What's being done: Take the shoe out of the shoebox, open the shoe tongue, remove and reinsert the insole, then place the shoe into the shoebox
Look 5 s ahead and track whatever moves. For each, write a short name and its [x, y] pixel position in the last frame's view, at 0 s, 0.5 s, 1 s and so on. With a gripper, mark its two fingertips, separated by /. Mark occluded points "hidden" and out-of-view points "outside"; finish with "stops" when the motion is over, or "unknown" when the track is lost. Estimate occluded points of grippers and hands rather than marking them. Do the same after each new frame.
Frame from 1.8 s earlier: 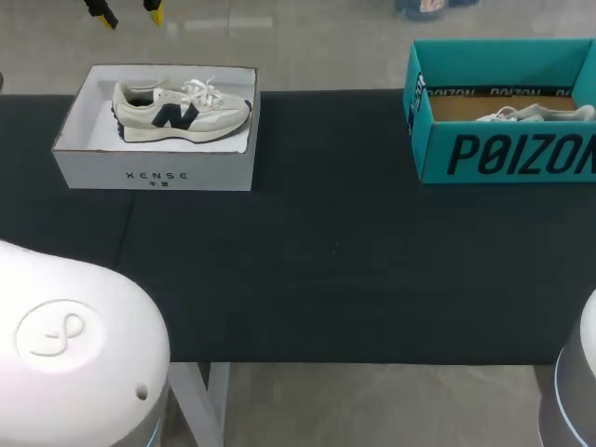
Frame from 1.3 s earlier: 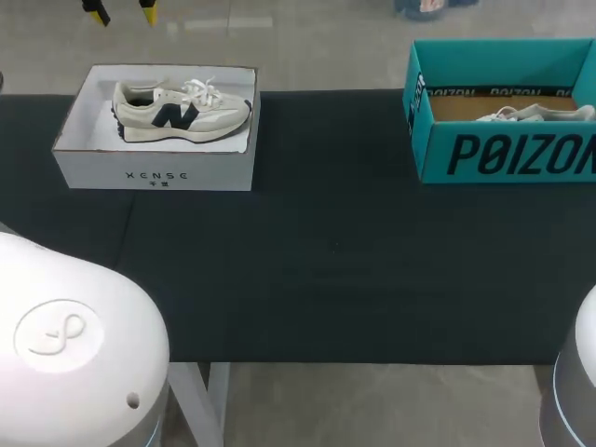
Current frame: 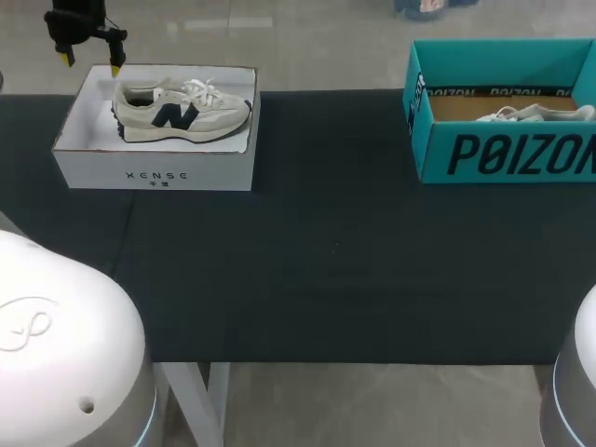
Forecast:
white sneaker with black logo: [182, 113] [182, 113] [182, 113] [181, 109] [180, 104] [179, 98] [187, 90] [200, 80] [213, 69] [249, 94] [301, 143]
black insole with white logo: [181, 118] [181, 118] [181, 118] hidden hidden hidden hidden hidden hidden hidden [320, 167]
robot's left gripper: [113, 75]/[73, 65] [129, 83]/[90, 77] [140, 96]/[102, 92] [133, 105]/[107, 103] [130, 120]/[110, 118] [122, 113]/[115, 112] [120, 71]/[112, 72] [102, 52]/[94, 54] [131, 63]/[122, 63] [168, 105]/[159, 105] [224, 148]/[214, 147]

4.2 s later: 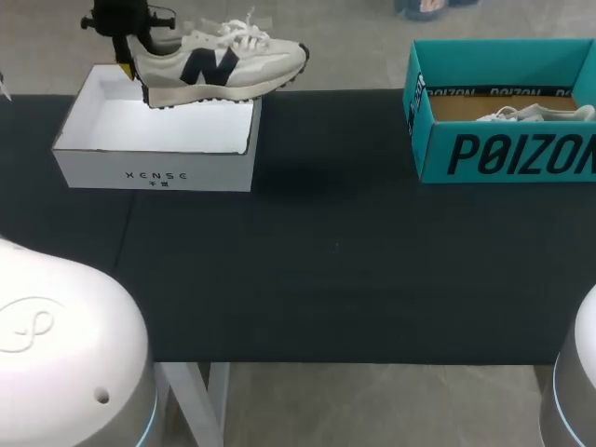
white sneaker with black logo: [218, 65] [270, 114] [322, 162] [335, 204] [340, 224] [341, 230] stops
black insole with white logo: hidden hidden [320, 167] [333, 206] [339, 225] [341, 231] stops
robot's left gripper: [145, 79]/[136, 79] [188, 122]/[179, 122] [240, 166]/[230, 166] [255, 203]/[246, 203] [263, 225]/[254, 225] [268, 235]/[260, 235] [268, 235]/[260, 235] [274, 233]/[254, 233] [289, 210]/[244, 211] [278, 200]/[233, 198] [273, 158]/[229, 170]

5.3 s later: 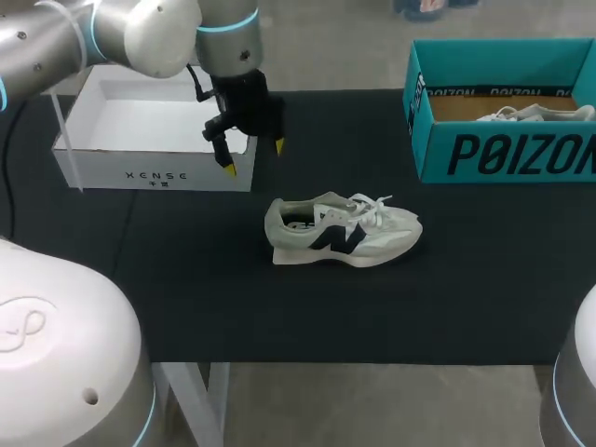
robot's left gripper: [272, 154]/[234, 174] [268, 138]/[246, 167] [248, 149]/[243, 179] [241, 181]/[243, 207] [247, 191]/[242, 222] [257, 208]/[255, 241] [268, 213]/[268, 246] [281, 215]/[280, 247] [285, 219]/[284, 252] [288, 227]/[287, 254] [288, 227]/[287, 254]

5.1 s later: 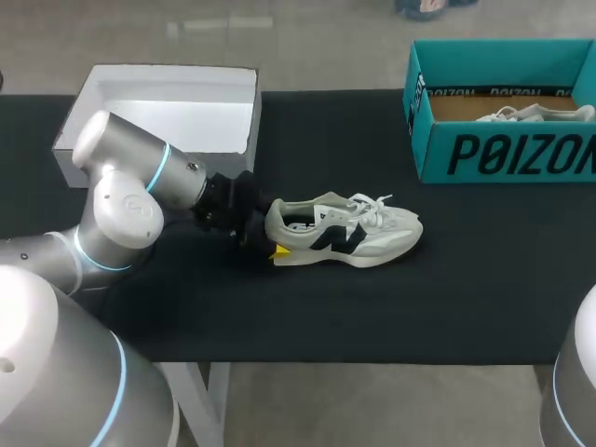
robot's right gripper: outside outside [594, 82]/outside [535, 128]/[587, 131] [467, 180]/[517, 186] [409, 207]/[456, 206] [375, 212]/[423, 207] [374, 211]/[421, 206] [347, 196]/[396, 201] [322, 201]/[370, 202] [310, 210]/[356, 208]

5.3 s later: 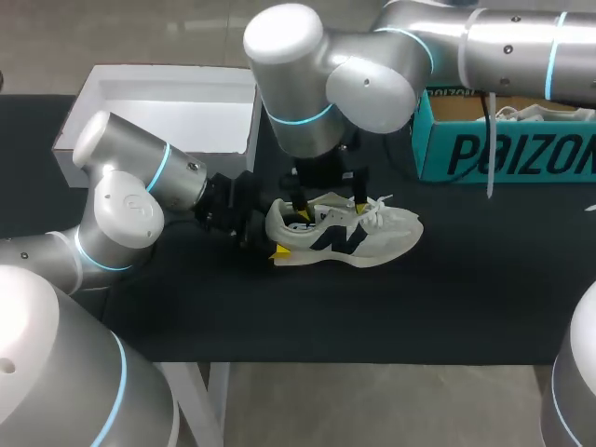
robot's right gripper: [310, 216]/[355, 211] [332, 212]/[353, 209] [359, 203]/[360, 203] [402, 205]/[403, 205] [395, 215]/[410, 215] [353, 205]/[400, 195] [357, 214]/[396, 188] [347, 205]/[356, 188] [332, 208]/[332, 208] [334, 218]/[334, 218] [330, 221]/[330, 217]

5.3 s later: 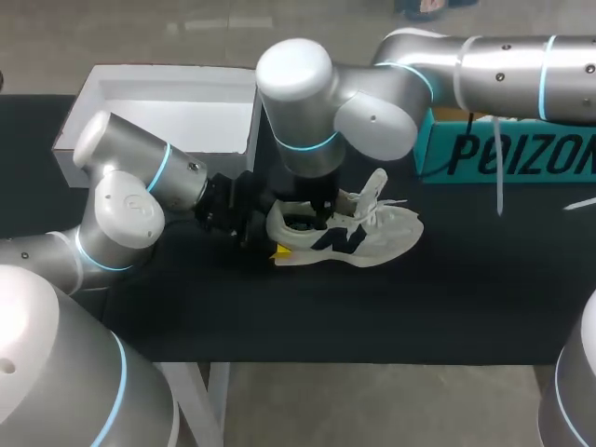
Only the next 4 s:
white sneaker with black logo: [343, 232] [343, 232] [343, 232] [343, 233] [344, 233] [344, 232] [344, 231] [341, 224] [338, 219]
black insole with white logo: [343, 233] [343, 233] [343, 232] [344, 231] [345, 228] [347, 222] [349, 216] [332, 197] [324, 186]
robot's right gripper: [330, 225]/[330, 216] [328, 235]/[328, 224] [332, 244]/[331, 226] [332, 234]/[332, 230] [335, 231]/[335, 230] [345, 218]/[345, 217] [353, 208]/[353, 207] [329, 182]/[329, 182] [328, 167]/[328, 166]

